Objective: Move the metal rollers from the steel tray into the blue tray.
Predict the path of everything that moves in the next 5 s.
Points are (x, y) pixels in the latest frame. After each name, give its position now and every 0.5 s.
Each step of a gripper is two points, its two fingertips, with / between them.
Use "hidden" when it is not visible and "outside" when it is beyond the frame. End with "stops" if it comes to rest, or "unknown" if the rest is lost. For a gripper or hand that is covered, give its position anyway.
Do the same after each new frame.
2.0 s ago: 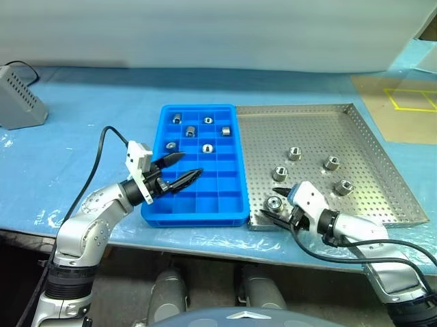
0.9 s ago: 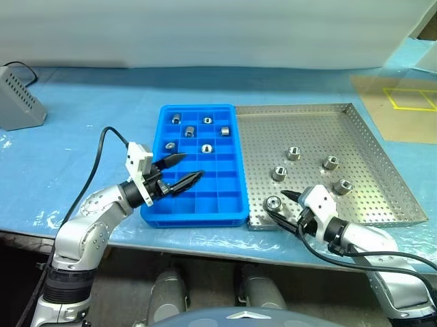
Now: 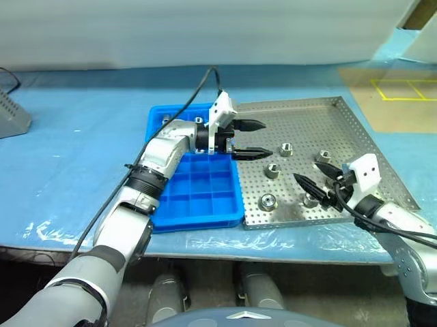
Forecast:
metal roller: (268, 202) (257, 196) (251, 195) (248, 194) (242, 194) (241, 191) (243, 156) (198, 123) (160, 164) (171, 163) (173, 176)
metal roller: (272, 171) (259, 166) hidden hidden hidden hidden hidden (257, 166) (289, 175) (294, 176) (292, 176)
metal roller: (311, 200) (298, 189) (291, 186) (287, 184) (281, 182) (279, 181) (281, 181) (294, 188) (326, 206) hidden (328, 208)
metal roller: (286, 149) (271, 144) (262, 142) (258, 142) (250, 140) (249, 140) (251, 140) (266, 142) hidden hidden (311, 155)
metal roller: (333, 181) (319, 170) (310, 166) (306, 164) (298, 161) (296, 161) (298, 160) hidden hidden (364, 194) hidden
metal roller: (323, 157) (306, 149) (297, 145) (292, 144) (283, 142) (282, 141) (285, 140) hidden (345, 163) hidden (350, 166)
left gripper: (266, 126)/(273, 153) (269, 160)/(264, 189) (261, 168)/(253, 195) (254, 177)/(243, 201) (247, 191)/(240, 212) (251, 189)/(247, 204) (253, 149)/(250, 167) (203, 114)/(209, 129) (165, 155)/(173, 167) (175, 155)/(186, 166) (178, 168)/(186, 178)
right gripper: (315, 163)/(293, 174) (333, 175)/(307, 183) (333, 178)/(307, 185) (332, 178)/(306, 185) (333, 181)/(307, 187) (333, 178)/(307, 185) (326, 165)/(302, 174) (271, 144)/(253, 158) (231, 132)/(219, 151) (225, 137)/(215, 157) (236, 145)/(225, 163)

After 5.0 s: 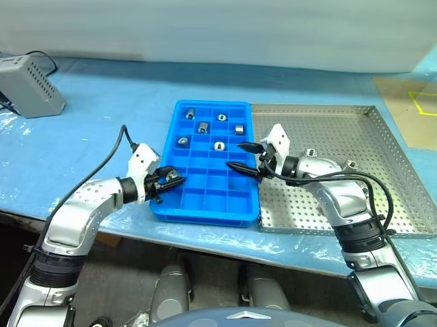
metal roller: (173, 176) (174, 178) (175, 180) (161, 185) (147, 191) (136, 195) (134, 197) hidden (155, 183) (168, 177) (179, 173)
metal roller: (292, 176) (293, 176) (293, 176) (277, 171) (261, 166) (249, 162) (245, 159) (232, 145) (205, 131) (196, 143) (188, 148)
metal roller: (328, 208) (330, 208) (333, 208) (318, 199) (303, 190) (292, 183) (289, 182) (294, 184) (311, 193) (325, 202) (336, 210)
metal roller: (311, 155) (310, 155) (310, 155) hidden hidden hidden hidden (264, 140) (281, 144) hidden hidden
metal roller: hidden hidden (360, 193) (342, 182) (324, 171) (310, 163) (307, 162) (313, 164) (328, 173) hidden hidden
metal roller: (350, 166) hidden hidden hidden hidden (296, 142) (293, 141) (294, 141) hidden hidden hidden
left gripper: (178, 168)/(186, 178) (201, 143)/(212, 158) (231, 113)/(242, 132) (240, 128)/(249, 145) (249, 143)/(255, 157) (256, 155)/(260, 167) (251, 153)/(255, 164) (237, 138)/(242, 152) (212, 124)/(216, 138) (202, 135)/(209, 148) (193, 140)/(200, 153)
right gripper: (236, 145)/(225, 163) (263, 137)/(249, 153) (295, 126)/(277, 142) (313, 137)/(292, 150) (331, 148)/(306, 159) (344, 157)/(317, 165) (334, 149)/(308, 159) (310, 139)/(288, 151) (266, 127)/(250, 144) (252, 133)/(240, 152) (242, 138)/(233, 159)

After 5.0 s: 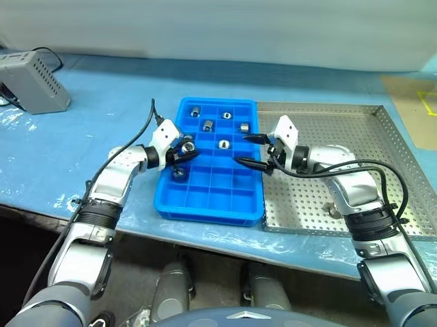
metal roller: (179, 173) (179, 173) (179, 173) hidden (146, 187) (132, 196) (123, 202) (119, 205) (119, 205) (121, 204) hidden
metal roller: (188, 148) (196, 149) (200, 157) (197, 158) (174, 164) (154, 171) (144, 176) (141, 178) (141, 178) (142, 178) hidden
metal roller: (336, 210) (336, 210) (336, 210) (334, 206) (309, 191) (288, 179) (278, 174) (275, 172) (276, 174) (262, 149) (217, 139)
metal roller: hidden hidden (315, 154) (311, 152) (280, 143) (257, 138) (247, 137) (242, 136) (242, 136) (245, 136) (248, 136)
metal roller: hidden hidden hidden (361, 189) (332, 171) (307, 160) (296, 156) (292, 154) (292, 154) (294, 154) (298, 154)
metal roller: hidden hidden hidden hidden (311, 145) (293, 140) (282, 138) (277, 137) (277, 136) hidden (281, 136)
left gripper: (193, 140)/(200, 153) (201, 142)/(208, 153) (204, 136)/(215, 155) (257, 128)/(265, 151) (296, 155)/(297, 181) (292, 163)/(293, 186) (284, 165)/(285, 182) (281, 166)/(280, 180) (280, 168)/(279, 181) (267, 142)/(269, 156) (219, 132)/(224, 148)
right gripper: (242, 138)/(233, 159) (247, 138)/(238, 159) (250, 140)/(240, 161) (307, 139)/(290, 156) (345, 162)/(321, 177) (354, 174)/(327, 187) (355, 176)/(327, 189) (354, 174)/(327, 188) (351, 170)/(324, 183) (324, 153)/(302, 167) (271, 131)/(256, 150)

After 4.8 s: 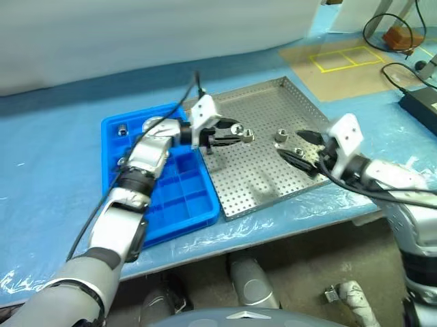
metal roller: (237, 129) (187, 154) (191, 170) (194, 183) (194, 194) (191, 198) stops
metal roller: (248, 136) hidden hidden hidden (309, 152) hidden (302, 150) (305, 151) (306, 155) (307, 159) (268, 138)
metal roller: (298, 154) hidden hidden hidden hidden hidden (351, 185) hidden hidden hidden hidden
metal roller: (281, 136) hidden hidden (352, 163) (349, 163) hidden hidden hidden (341, 160) (341, 160) hidden
left gripper: (240, 122)/(244, 139) (189, 146)/(195, 161) (193, 162)/(198, 177) (196, 176)/(201, 191) (198, 187)/(198, 202) (192, 168)/(197, 187) (217, 132)/(227, 146) (218, 124)/(229, 139) (216, 123)/(227, 137) (214, 125)/(225, 139) (197, 129)/(203, 147)
right gripper: (296, 132)/(277, 150) (234, 128)/(225, 149) (235, 132)/(226, 153) (238, 137)/(229, 158) (242, 139)/(232, 159) (251, 135)/(240, 155) (304, 125)/(291, 128) (305, 135)/(291, 139) (304, 145)/(288, 149) (305, 148)/(289, 153) (259, 128)/(249, 138)

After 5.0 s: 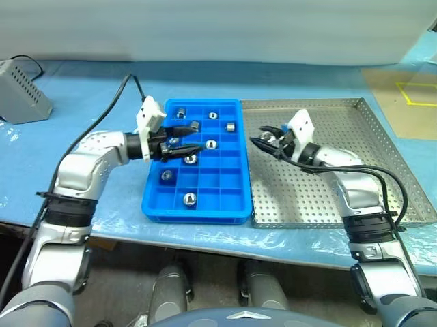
metal roller: (268, 138) (255, 143) (242, 147) (235, 157) (231, 161) (230, 161) (230, 161) (228, 161) (229, 161) (229, 161) (234, 161)
metal roller: hidden hidden (355, 188) (357, 189) (355, 188) (352, 186) (352, 186) (350, 187) (347, 183) (262, 156) (225, 166)
left gripper: (197, 129)/(203, 147) (192, 137)/(199, 154) (186, 145)/(195, 161) (187, 147)/(197, 163) (193, 148)/(202, 164) (199, 150)/(208, 166) (201, 151)/(209, 167) (201, 151)/(210, 167) (200, 151)/(209, 167) (184, 155)/(191, 173) (175, 168)/(182, 188)
right gripper: (259, 128)/(249, 138) (246, 133)/(237, 143) (233, 138)/(226, 148) (234, 139)/(225, 152) (300, 134)/(283, 146) (359, 157)/(339, 168) (364, 181)/(343, 188) (351, 181)/(332, 190) (344, 176)/(330, 184) (258, 149)/(249, 163) (222, 159)/(216, 175)

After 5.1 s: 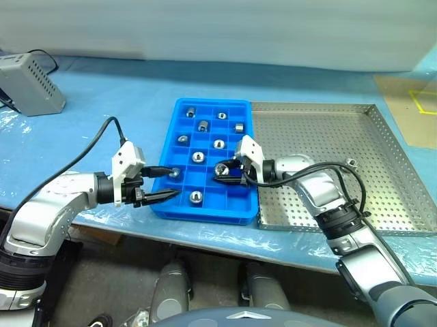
metal roller: (175, 173) (177, 172) (169, 174) (163, 176) (161, 176) (161, 176) (166, 175) (173, 174) stops
metal roller: (196, 198) (198, 197) (191, 199) (186, 199) (185, 200) (185, 200) (189, 199) (195, 198) stops
metal roller: (236, 161) (238, 161) (230, 160) (224, 160) (223, 159) (222, 159) (227, 160) (235, 161) stops
metal roller: (221, 170) (217, 175) (209, 176) (203, 176) (201, 176) (201, 176) (206, 176) (213, 176) stops
metal roller: (350, 165) hidden (337, 160) (330, 157) (333, 156) (330, 155) (280, 159) (238, 168) (236, 200) stops
left gripper: (174, 171)/(181, 191) (187, 152)/(195, 171) (241, 143)/(249, 163) (250, 142)/(257, 161) (243, 144)/(250, 162) (240, 145)/(247, 162) (212, 143)/(220, 161) (181, 146)/(189, 163) (186, 163)/(195, 182) (182, 169)/(188, 188) (186, 167)/(193, 186)
right gripper: (218, 163)/(212, 178) (245, 135)/(233, 155) (325, 129)/(302, 142) (348, 138)/(324, 148) (340, 147)/(323, 156) (331, 149)/(316, 156) (276, 153)/(267, 163) (232, 161)/(229, 177) (225, 196)/(227, 212) (226, 187)/(227, 206) (270, 149)/(262, 166)

